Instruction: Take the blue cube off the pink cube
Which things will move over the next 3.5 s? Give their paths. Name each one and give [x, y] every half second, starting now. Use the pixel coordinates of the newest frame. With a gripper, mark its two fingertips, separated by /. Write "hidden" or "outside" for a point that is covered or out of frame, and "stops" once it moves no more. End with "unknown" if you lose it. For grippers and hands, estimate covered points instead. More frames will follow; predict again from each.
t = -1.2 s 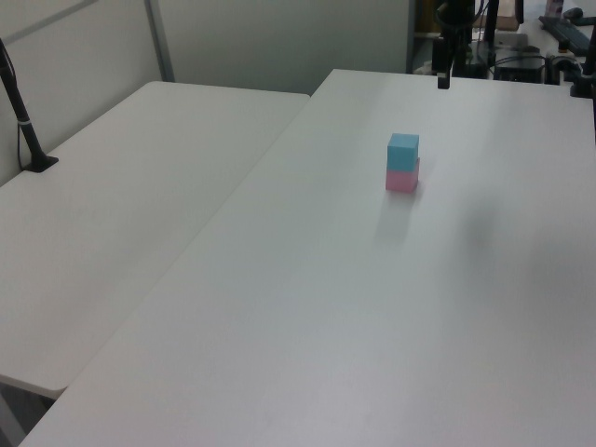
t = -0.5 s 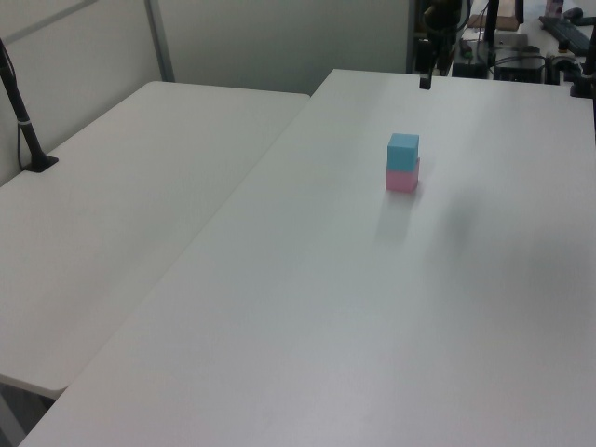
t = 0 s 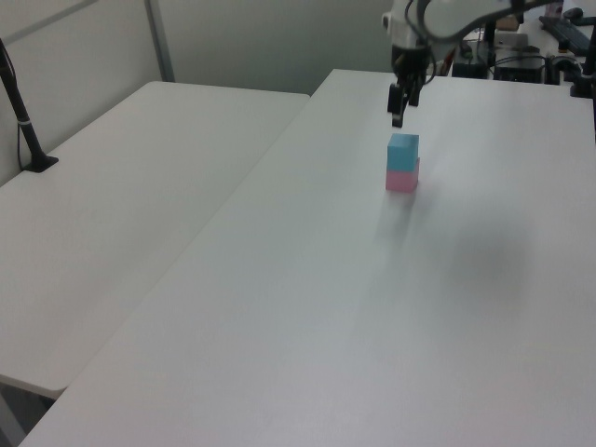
blue cube: [403, 153] [403, 153] [403, 145] [412, 170] [431, 228] [440, 251] stops
gripper: [414, 106]/[399, 126] [406, 144]/[396, 166] [406, 140]/[400, 154] [409, 155]/[405, 170] [438, 226]/[437, 245] [442, 240]/[436, 268] [438, 181]/[428, 208] [456, 81]/[443, 100]

